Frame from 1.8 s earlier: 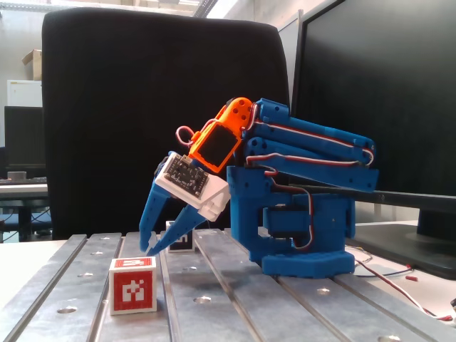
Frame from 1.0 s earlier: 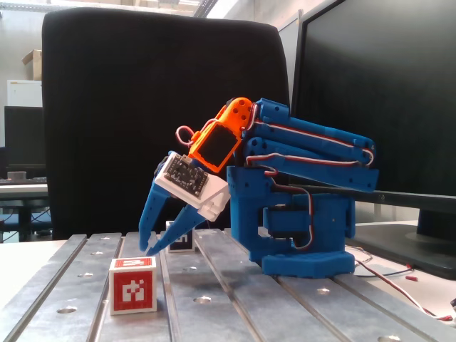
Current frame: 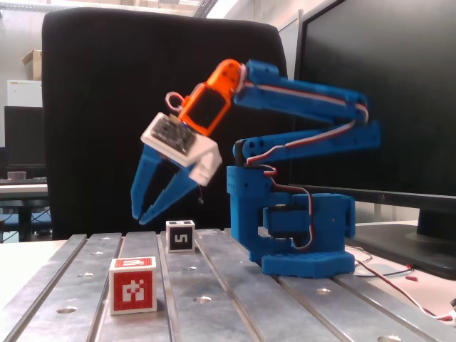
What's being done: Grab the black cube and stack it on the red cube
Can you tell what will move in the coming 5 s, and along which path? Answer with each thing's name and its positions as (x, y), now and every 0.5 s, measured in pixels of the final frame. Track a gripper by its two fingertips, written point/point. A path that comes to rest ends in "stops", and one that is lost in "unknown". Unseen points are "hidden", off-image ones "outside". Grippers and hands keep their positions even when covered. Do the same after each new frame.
gripper: (136, 220)/(136, 220) (120, 192)/(120, 192) (136, 182)/(136, 182) (159, 187)/(159, 187) (177, 203)/(173, 201) (182, 211)/(179, 209) (187, 234)/(185, 230) (183, 242)/(181, 237) (179, 247)/(177, 241) (181, 247)/(178, 241) (177, 247)/(174, 241)

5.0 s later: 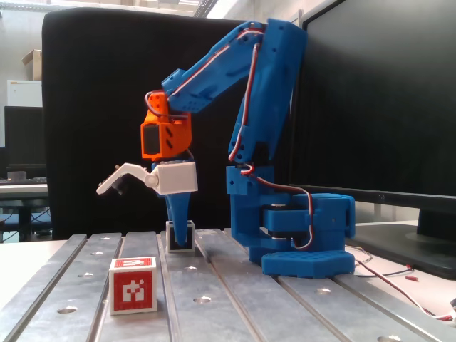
black cube with white markers: (180, 237) (180, 237) (180, 236) (174, 226) (140, 200) (117, 194) (99, 193) (88, 192) (114, 211) (122, 223) (122, 230)
gripper: (177, 247)/(174, 241) (179, 249)/(176, 244) (178, 249)/(177, 246) (175, 244)/(173, 241) (147, 213)/(143, 211) (103, 206)/(90, 203) (88, 203)/(65, 200) (104, 210)/(71, 208) (143, 233)/(110, 235) (146, 239)/(113, 241) (144, 246)/(111, 247)

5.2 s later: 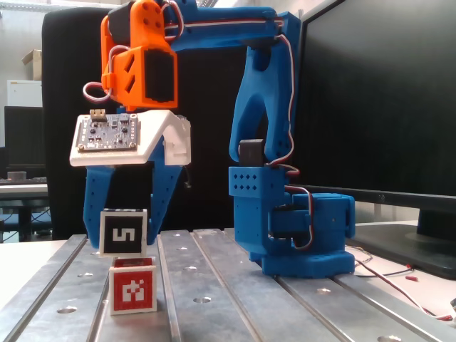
black cube with white markers: (123, 233) (128, 234) (129, 234) (129, 234) (130, 236) (130, 239) stops
gripper: (144, 248)/(111, 250) (149, 249)/(116, 251) (151, 249)/(118, 251) (150, 249)/(117, 251) (150, 249)/(117, 251) (152, 256)/(119, 258) stops

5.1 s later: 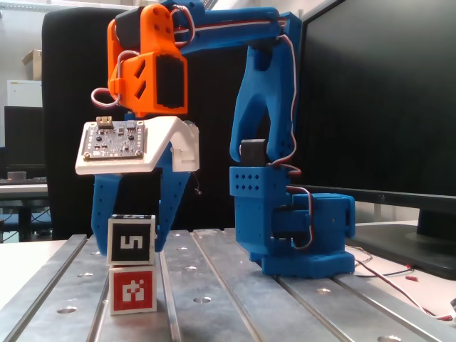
gripper: (153, 256)/(122, 258) (153, 256)/(121, 258) (155, 255)/(104, 258) (156, 227)/(91, 231) (136, 177)/(71, 177) (93, 170)/(70, 167) (67, 166)/(67, 166) (83, 182)/(83, 182) (107, 187)/(106, 186) (120, 205)/(120, 205) (122, 221)/(122, 221)

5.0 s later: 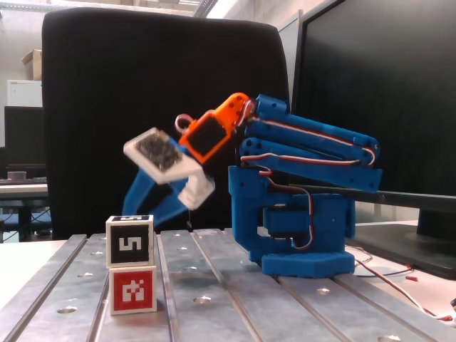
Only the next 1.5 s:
gripper: (122, 221)/(122, 221) (142, 249)/(142, 249) (149, 253)/(149, 253) (154, 255)/(154, 255)

